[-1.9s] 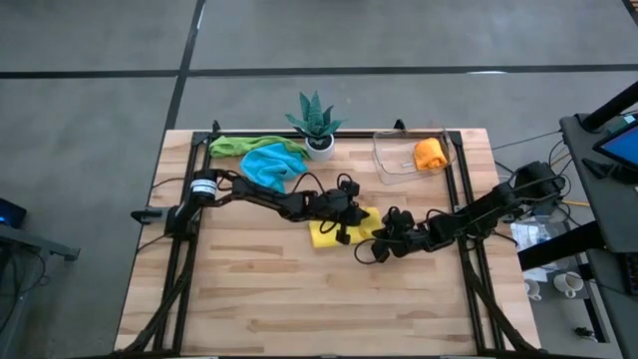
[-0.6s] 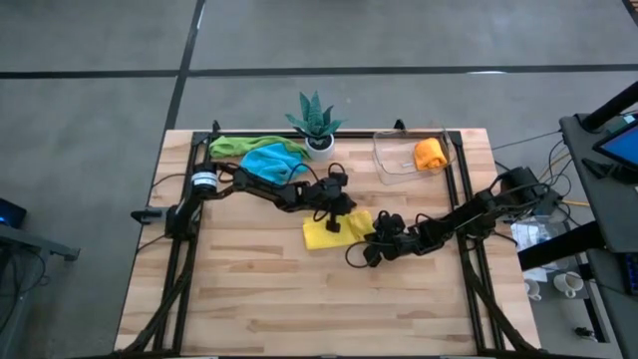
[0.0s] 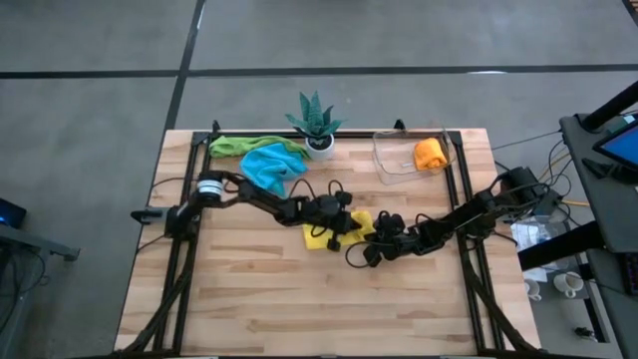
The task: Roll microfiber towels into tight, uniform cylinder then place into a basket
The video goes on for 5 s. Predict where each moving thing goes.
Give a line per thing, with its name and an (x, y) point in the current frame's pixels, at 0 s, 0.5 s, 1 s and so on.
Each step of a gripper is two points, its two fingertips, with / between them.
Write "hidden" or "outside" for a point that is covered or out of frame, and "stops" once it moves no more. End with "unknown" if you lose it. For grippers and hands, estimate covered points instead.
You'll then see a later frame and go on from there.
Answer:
robot's left gripper: (362, 225)/(362, 225) (361, 215)/(361, 215) (357, 204)/(357, 204) (365, 221)/(365, 221) (375, 227)/(375, 227) (377, 219)/(377, 219) (374, 211)/(374, 211) (373, 210)/(373, 210) (368, 204)/(368, 204) (359, 186)/(359, 186) (347, 206)/(347, 206)

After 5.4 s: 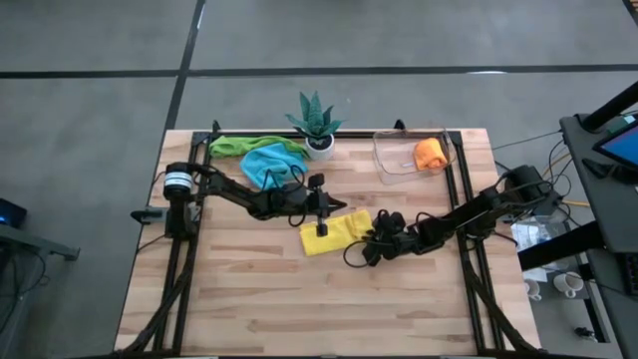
yellow microfiber towel: (337, 231) (336, 232) (336, 233) (336, 233) (336, 234) (336, 234) (349, 229) (369, 226) (364, 226) stops
robot's left gripper: (347, 205)/(347, 205) (347, 210)/(347, 210) (361, 227)/(361, 227) (358, 237)/(358, 237) (357, 239)/(357, 239) (355, 239)/(355, 239) (362, 236)/(362, 236) (384, 235)/(384, 235) (385, 221)/(385, 221) (383, 223)/(383, 223) (372, 223)/(372, 223)
robot's right gripper: (362, 237)/(366, 233) (372, 226)/(380, 220) (369, 230)/(377, 225) (368, 230)/(376, 225) (364, 231)/(371, 227) (363, 233)/(366, 232) (381, 227)/(381, 227) (393, 223)/(393, 223) (387, 225)/(387, 225) stops

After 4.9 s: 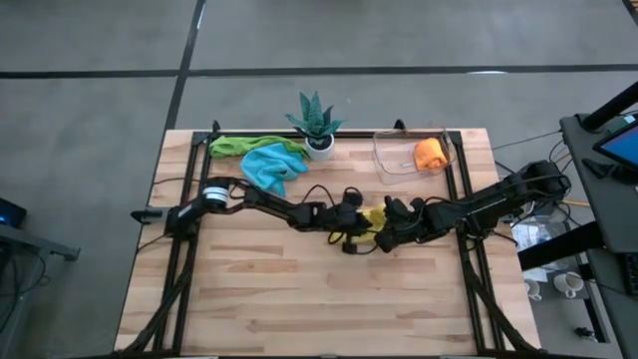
yellow microfiber towel: (361, 224) (360, 224) (360, 224) (359, 224) (358, 224) (357, 223) (355, 221) (352, 219) stops
robot's left gripper: (372, 225)/(372, 225) (373, 214)/(373, 214) (373, 220)/(373, 220) (374, 216)/(374, 216) (378, 217)/(378, 217) (378, 214)/(378, 214) (378, 209)/(378, 209) (373, 197)/(373, 197) (358, 189)/(358, 189) (336, 203)/(336, 203) (316, 207)/(316, 207)
robot's right gripper: (388, 222)/(388, 222) (388, 223)/(388, 223) (388, 223)/(388, 223) (387, 223)/(387, 223) (387, 224)/(387, 224) (380, 224)/(380, 224) (376, 225)/(376, 224) stops

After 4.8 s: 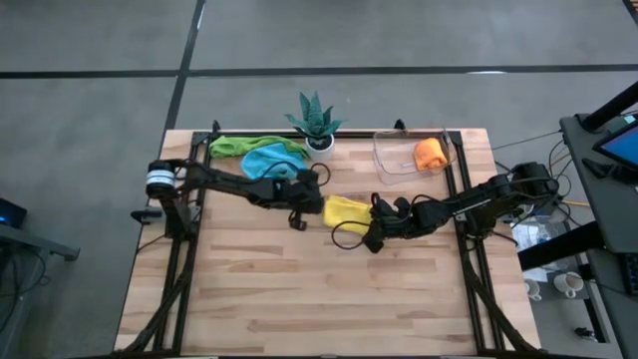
robot's left gripper: (319, 201)/(319, 201) (320, 211)/(320, 211) (323, 216)/(323, 216) (328, 226)/(328, 226) (327, 225)/(327, 225) (320, 218)/(320, 218) (321, 214)/(321, 214) (350, 225)/(350, 225) (367, 225)/(367, 225) (367, 225)/(367, 225) (371, 228)/(371, 228)

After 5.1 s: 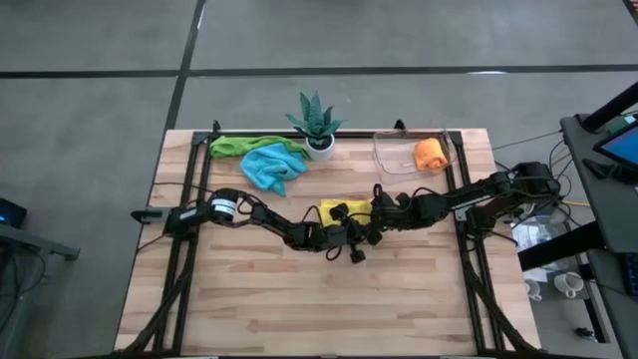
robot's left gripper: (371, 228)/(371, 228) (367, 231)/(367, 231) (357, 230)/(357, 230) (366, 224)/(366, 224) (369, 220)/(369, 220) (362, 244)/(362, 244) (335, 201)/(335, 201) (340, 214)/(340, 214) (346, 219)/(346, 219) stops
robot's right gripper: (372, 217)/(372, 217) (369, 217)/(369, 217) (367, 217)/(368, 217) (367, 217)/(367, 217) (367, 217)/(367, 217) (367, 215)/(367, 215) (367, 211)/(367, 210) (370, 198)/(371, 198) (382, 196)/(382, 196) (384, 198)/(384, 198) (369, 199)/(369, 199)

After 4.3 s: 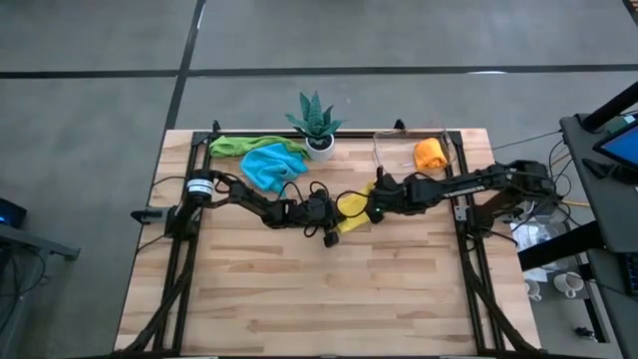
robot's left gripper: (346, 218)/(346, 218) (346, 218)/(346, 218) (346, 218)/(346, 218) (344, 214)/(344, 214) (342, 199)/(342, 199) (351, 209)/(351, 209) (347, 207)/(347, 207) (347, 207)/(347, 207) (347, 207)/(347, 207) (345, 193)/(345, 193) (347, 203)/(347, 203)
robot's right gripper: (384, 196)/(384, 196) (375, 197)/(375, 197) (364, 205)/(364, 205) (357, 213)/(360, 209) (356, 217)/(360, 210) (354, 217)/(358, 210) (351, 215)/(356, 206) (359, 206)/(361, 204) (358, 206)/(358, 206) stops

